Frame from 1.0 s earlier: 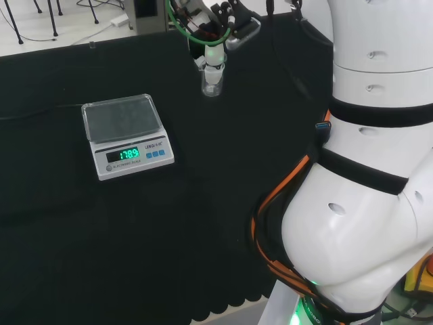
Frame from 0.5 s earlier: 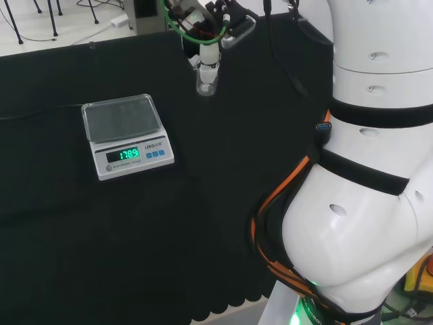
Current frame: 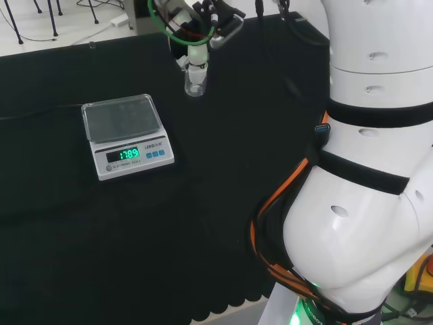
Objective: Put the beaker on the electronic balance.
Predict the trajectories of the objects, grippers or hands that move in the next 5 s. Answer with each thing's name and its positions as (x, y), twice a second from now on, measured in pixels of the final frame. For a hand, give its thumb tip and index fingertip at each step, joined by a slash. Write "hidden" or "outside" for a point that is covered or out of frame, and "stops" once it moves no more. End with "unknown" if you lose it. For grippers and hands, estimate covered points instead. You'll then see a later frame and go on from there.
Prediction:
clear glass beaker: (196, 79) (161, 79) (139, 89) (131, 94) (126, 95) (126, 104) (126, 109) (126, 110) (121, 108) (118, 106) (118, 106)
robot hand: (197, 80)/(185, 66) (163, 80)/(150, 66) (141, 89)/(127, 76) (133, 94)/(119, 82) (129, 95)/(114, 83) (129, 103)/(114, 92) (129, 107)/(114, 97) (127, 110)/(113, 99) (118, 108)/(98, 91) (114, 112)/(90, 89) (107, 91)/(92, 67)

